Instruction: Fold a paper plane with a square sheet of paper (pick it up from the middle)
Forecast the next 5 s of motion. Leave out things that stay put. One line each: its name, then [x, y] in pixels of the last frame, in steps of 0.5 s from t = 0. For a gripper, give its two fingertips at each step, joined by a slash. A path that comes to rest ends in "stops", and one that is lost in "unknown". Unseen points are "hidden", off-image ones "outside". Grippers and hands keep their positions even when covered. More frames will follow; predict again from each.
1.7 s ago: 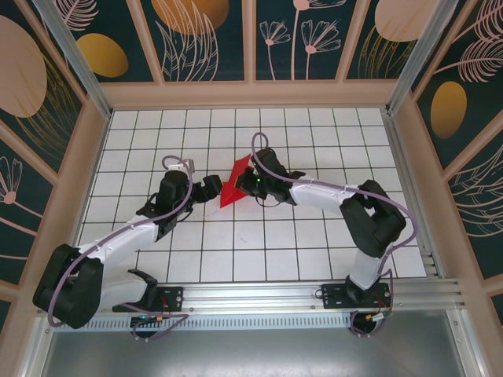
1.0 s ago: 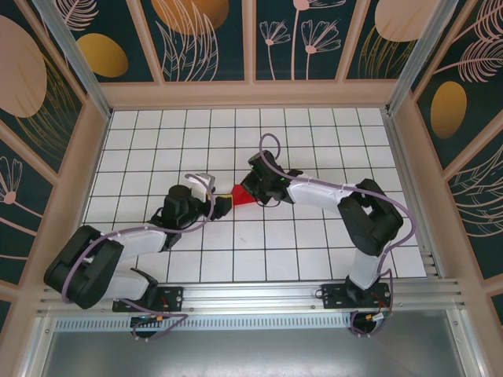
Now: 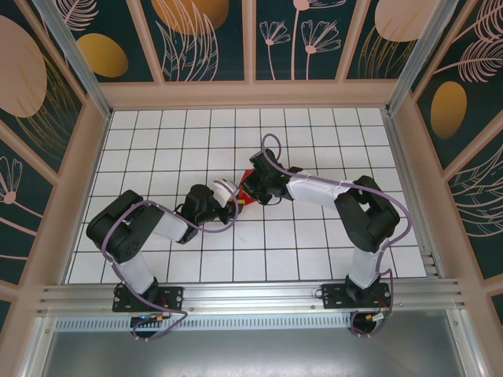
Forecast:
robot's left gripper: [238, 196]/[244, 202] [238, 196]/[241, 199] [239, 197]/[240, 197] [240, 199]/[240, 199] [241, 201]/[241, 201] [241, 202]/[241, 202] [241, 202]/[242, 202] [241, 204]/[242, 204] [239, 205]/[242, 204] [231, 197]/[236, 195] [236, 197]/[241, 196]
robot's right gripper: [246, 190]/[246, 191] [245, 191]/[245, 191] [243, 185]/[250, 192] [257, 183]/[267, 189] [252, 188]/[261, 193] [247, 188]/[256, 193] [246, 192]/[256, 197] [246, 192]/[256, 197] [246, 192]/[257, 197] stops

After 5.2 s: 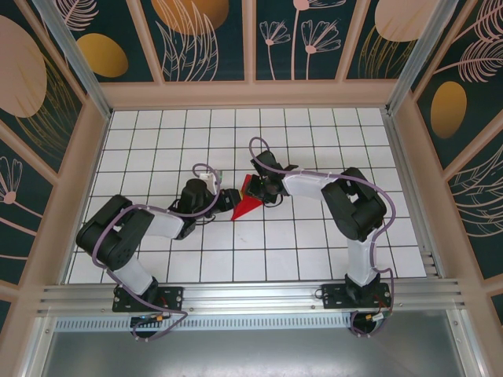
robot's right gripper: [250, 193]/[258, 197] [251, 194]/[258, 197] [251, 194]/[258, 197] [250, 193]/[258, 197] [250, 194]/[258, 197] [250, 194]/[258, 198] [248, 192]/[257, 196] [249, 183]/[252, 184] [247, 197]/[247, 197] [249, 201]/[249, 201] [249, 195]/[250, 195]

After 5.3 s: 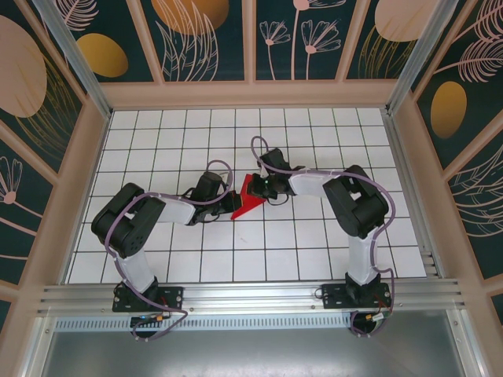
robot's right gripper: [249, 192]/[249, 192] [254, 186]/[255, 186] [256, 183]/[257, 183] [259, 181]/[259, 181] [260, 180]/[260, 180] [263, 176]/[264, 177] [267, 172]/[267, 173] [251, 187]/[252, 187] [249, 194]/[249, 194] stops

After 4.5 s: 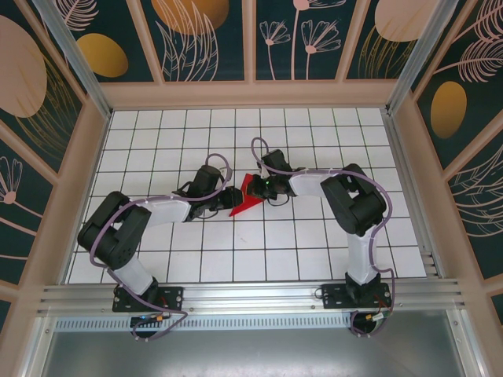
robot's left gripper: [240, 198]/[242, 198] [241, 203]/[243, 203] [238, 205]/[239, 204] [234, 210]/[234, 210] [229, 216]/[229, 216] [232, 200]/[233, 200] [238, 202]/[238, 202] [242, 201]/[242, 201] [236, 210]/[236, 210] [228, 218]/[228, 218] [234, 208]/[234, 208]

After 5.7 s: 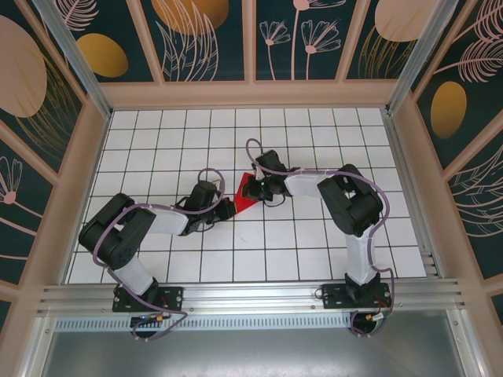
robot's left gripper: [234, 209]/[234, 209] [234, 209]/[234, 209] [234, 209]/[234, 209] [234, 209]/[234, 209] [234, 209]/[234, 209] [234, 209]/[234, 209] [232, 210]/[235, 210] [228, 203]/[237, 200] [232, 200]/[240, 201] [235, 201]/[240, 201] [237, 199]/[241, 199]
robot's right gripper: [244, 195]/[244, 195] [241, 202]/[242, 203] [242, 204]/[243, 204] [252, 192]/[252, 192] [240, 199]/[241, 199] [260, 177]/[260, 178] [271, 167]/[275, 168] [253, 185]/[263, 188] stops

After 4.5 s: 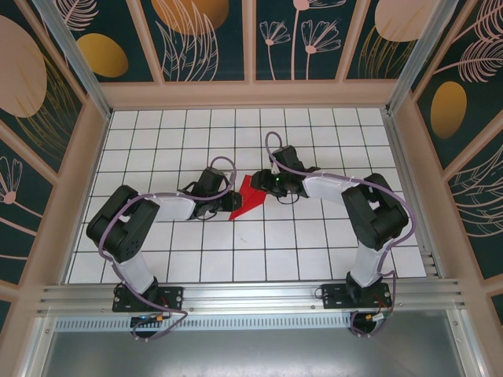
red folded paper: [250, 196] [250, 196] [249, 196] [249, 195] [248, 195] [249, 195] [250, 195] [250, 183] [253, 172] [250, 167] [247, 161]
robot's left gripper: [235, 201]/[240, 201] [237, 199]/[241, 199] [235, 201]/[243, 201] [233, 200]/[242, 199] [233, 198]/[240, 197] [233, 198]/[239, 197] [237, 201]/[241, 201] [243, 190]/[243, 190] [248, 177]/[248, 177] [242, 180]/[246, 177] [229, 185]/[237, 175]
robot's right gripper: [253, 184]/[263, 188] [253, 185]/[263, 189] [253, 185]/[263, 189] [252, 186]/[262, 190] [252, 186]/[262, 191] [251, 186]/[261, 192] [251, 187]/[261, 192] [257, 174]/[268, 181] [250, 168]/[256, 173] [251, 168]/[251, 168] [246, 161]/[247, 162]

